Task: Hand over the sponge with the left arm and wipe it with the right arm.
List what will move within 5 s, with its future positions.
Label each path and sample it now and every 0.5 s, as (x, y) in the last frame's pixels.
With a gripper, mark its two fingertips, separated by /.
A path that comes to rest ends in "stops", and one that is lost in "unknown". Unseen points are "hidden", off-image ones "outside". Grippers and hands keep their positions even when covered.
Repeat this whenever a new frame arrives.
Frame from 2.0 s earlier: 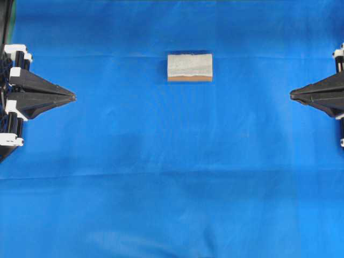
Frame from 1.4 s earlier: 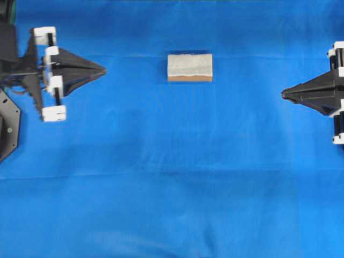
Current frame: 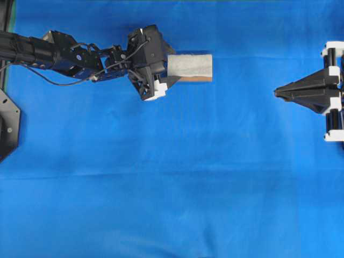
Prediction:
grey and orange sponge: (190, 68) (187, 67) (187, 87) (188, 102) (187, 108) (186, 113) (185, 113) (183, 114) (182, 114) (185, 112) (193, 113)
robot's left gripper: (175, 49)/(182, 81) (174, 61)/(177, 74) (175, 69)/(178, 83) (173, 105)/(174, 120) (173, 103)/(175, 118) (173, 100)/(174, 115) (172, 100)/(174, 116) (172, 101)/(173, 115) (174, 101)/(176, 113) (165, 96)/(166, 134) (136, 96)/(135, 135)
robot's right gripper: (280, 100)/(280, 88) (279, 100)/(278, 88) (278, 100)/(278, 88) (271, 103)/(271, 91) (238, 125)/(237, 91) (201, 132)/(201, 92) (193, 128)/(195, 90) (188, 132)/(191, 96) (190, 121)/(191, 107) (197, 120)/(198, 105) (205, 122)/(206, 107)

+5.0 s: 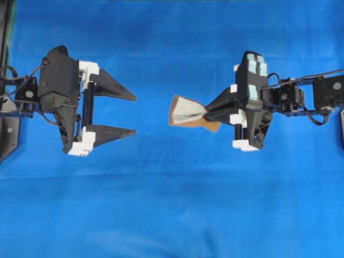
grey and orange sponge: (193, 113) (188, 123) (188, 102) (189, 89) (186, 110) (184, 134) (190, 94) (190, 83) (187, 108) (188, 110) (189, 112)
robot's right gripper: (205, 122)/(206, 107) (195, 130)/(196, 118) (195, 128)/(196, 115) (200, 81)/(203, 70) (195, 109)/(197, 98) (197, 160)/(197, 147) (199, 102)/(201, 90) (202, 89)/(204, 77) (198, 156)/(198, 143) (197, 141)/(197, 129) (198, 113)/(200, 100)

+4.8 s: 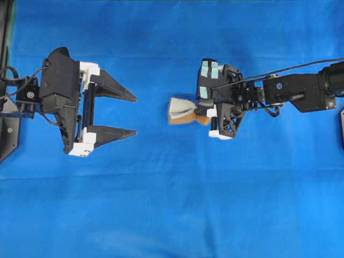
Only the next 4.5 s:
robot's left gripper: (136, 96)/(135, 136) (136, 96)/(135, 136) (136, 96)/(135, 136) (136, 96)/(135, 136) (136, 96)/(135, 136) (125, 94)/(123, 133) (77, 87)/(71, 129) (46, 92)/(39, 132) (45, 93)/(39, 133) unknown
robot's right gripper: (198, 113)/(200, 101) (197, 114)/(199, 102) (196, 128)/(199, 95) (197, 123)/(200, 88) (202, 116)/(206, 77) (220, 119)/(223, 76) (287, 117)/(288, 72) (309, 125)/(309, 84) (309, 125)/(309, 84) unknown

